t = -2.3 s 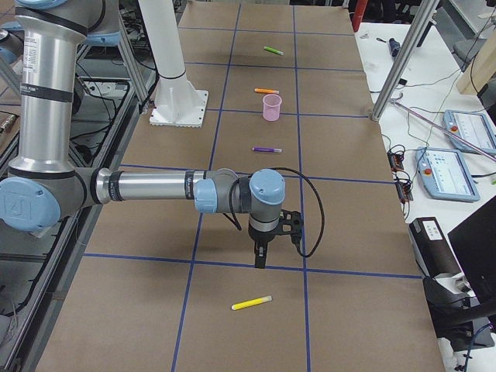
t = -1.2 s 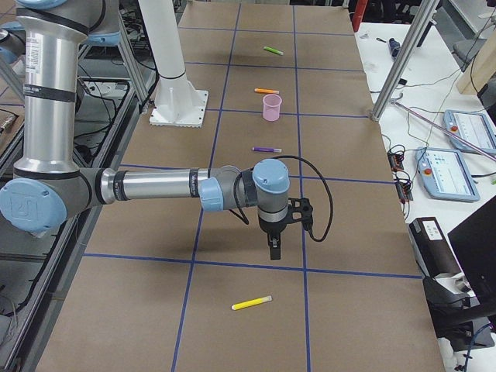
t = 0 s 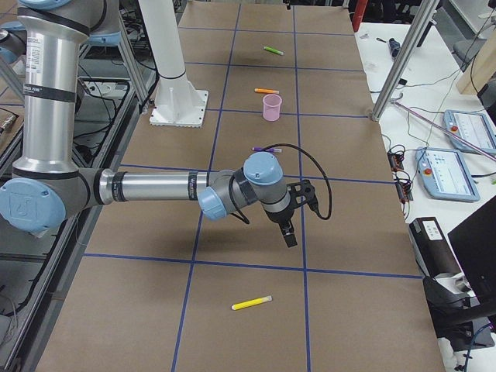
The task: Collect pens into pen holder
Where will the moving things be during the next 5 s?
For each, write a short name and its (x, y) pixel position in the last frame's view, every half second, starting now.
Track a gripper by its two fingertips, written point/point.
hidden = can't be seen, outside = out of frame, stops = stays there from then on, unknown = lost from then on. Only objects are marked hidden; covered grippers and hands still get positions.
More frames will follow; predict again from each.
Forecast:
robot's left gripper: (296, 4)/(289, 10) (291, 27)/(284, 33) (285, 41)/(278, 47) (286, 48)/(280, 53) (284, 51)/(281, 53) (283, 51)/(280, 54) (283, 52)/(280, 54) (282, 53)/(279, 55) (281, 54)/(279, 55) (280, 52)/(279, 53) (291, 54)/(290, 55)

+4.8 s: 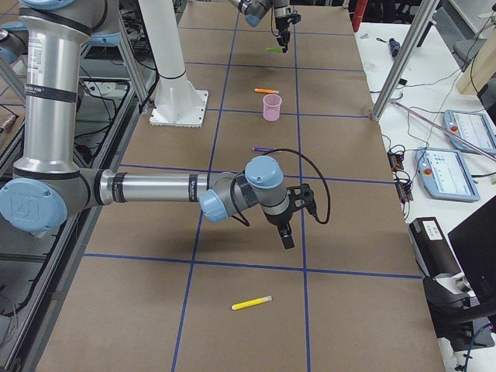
green pen: (277, 50) (277, 63) (278, 76) (281, 83) (281, 89) (279, 95) (278, 99) hidden hidden hidden hidden
robot's left gripper: (286, 52)/(284, 53) (298, 59)/(297, 60) (289, 75)/(288, 75) (292, 81)/(290, 81) (294, 87)/(292, 87) (290, 95)/(288, 95) (284, 99)/(282, 99) (298, 89)/(288, 90) (313, 54)/(303, 54) (312, 35)/(303, 35) (312, 35)/(302, 34)
robot's right gripper: (283, 220)/(290, 244) (283, 221)/(289, 246) (282, 228)/(287, 253) (283, 227)/(288, 252) (283, 227)/(288, 252) (283, 227)/(288, 253) (283, 228)/(288, 253) (279, 237)/(285, 262) (267, 267)/(274, 294) (259, 288)/(264, 313) (258, 290)/(263, 314)

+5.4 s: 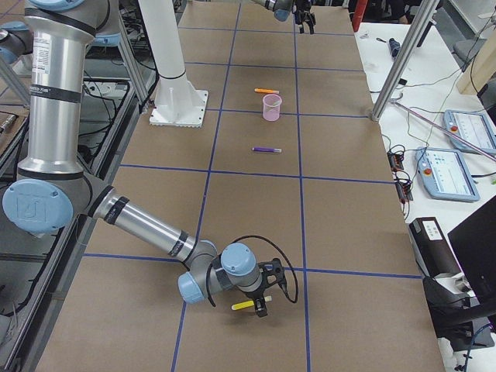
yellow pen: (252, 303) (252, 303) (252, 303) (257, 298) (268, 281) (288, 227) (297, 165) (304, 109) (292, 92) (282, 81) (277, 96)
robot's left gripper: (311, 35)/(302, 34) (312, 35)/(302, 34) (312, 35)/(302, 34) (311, 35)/(302, 34) (310, 35)/(301, 35) (314, 24)/(304, 24) (315, 7)/(305, 8) (312, 6)/(302, 7) (310, 8)/(300, 9) stops
robot's right gripper: (259, 287)/(264, 310) (256, 292)/(260, 311) (254, 296)/(258, 312) (256, 301)/(257, 306) (271, 280)/(272, 285) (297, 225)/(298, 229) (314, 157)/(315, 162) (305, 104)/(306, 107) (285, 80)/(287, 83) (283, 79)/(284, 81) (281, 81)/(282, 84)

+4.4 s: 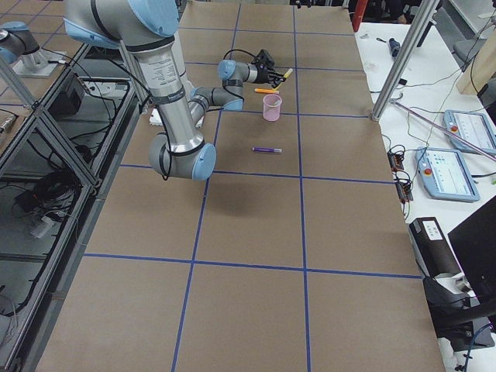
yellow pen: (283, 78) (278, 93) (275, 102) hidden hidden hidden hidden hidden hidden hidden hidden
robot's left gripper: (308, 8)/(299, 9) (308, 8)/(299, 9) (309, 8)/(299, 9) (311, 8)/(304, 9) (311, 23)/(305, 24) (299, 46)/(296, 52) (286, 73)/(284, 82) (280, 81)/(279, 90) (274, 88)/(273, 94) stops
robot's right gripper: (284, 78)/(285, 80) (281, 82)/(282, 84) (278, 74)/(284, 85) (284, 67)/(290, 84) (300, 92)/(304, 108) (303, 123)/(305, 139) (300, 140)/(304, 157) stops

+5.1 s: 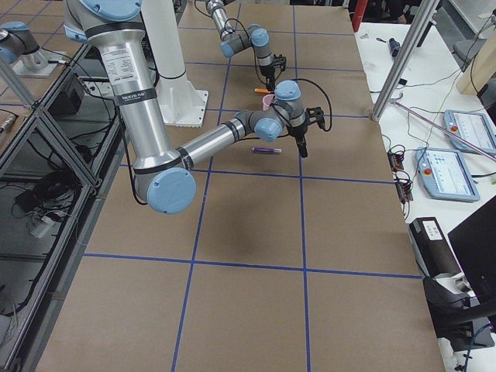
orange pen: (267, 91) (268, 87) (270, 83) (280, 77) (278, 82) (276, 88) (274, 93) hidden hidden hidden (271, 107)
robot's left gripper: (274, 91)/(273, 95) (274, 91)/(274, 93) (279, 83)/(278, 85) (286, 77)/(285, 77) (289, 78)/(287, 78) (286, 85)/(284, 85) (283, 88)/(281, 89) (286, 86)/(278, 87) (287, 78)/(276, 80) (291, 61)/(281, 66) (290, 58)/(282, 62)
robot's right gripper: (301, 140)/(305, 157) (301, 141)/(305, 157) (301, 140)/(305, 157) (301, 139)/(305, 156) (301, 138)/(306, 154) (302, 137)/(306, 154) (302, 137)/(306, 154) (302, 137)/(306, 153) (299, 131)/(300, 148) (285, 134)/(283, 149) (277, 144)/(276, 156)

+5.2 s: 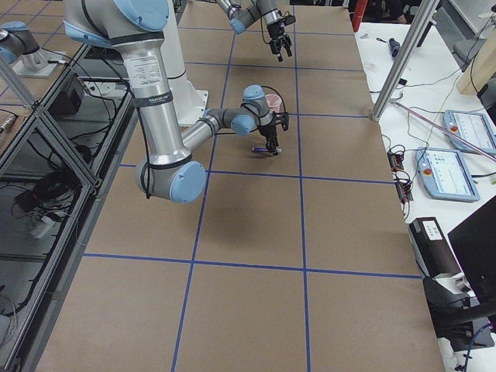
purple pen: (267, 150) (267, 150) (268, 148) (269, 146) (277, 131) (288, 110) (299, 90) (292, 90) (284, 91) (280, 97) (275, 103)
robot's right gripper: (277, 146)/(276, 155) (276, 147)/(276, 153) (276, 148)/(275, 154) (276, 148)/(276, 151) (290, 133)/(290, 136) (307, 107)/(307, 110) (308, 88)/(307, 91) (301, 85)/(300, 87) (292, 88)/(291, 91) (289, 87)/(287, 94) (292, 78)/(288, 94)

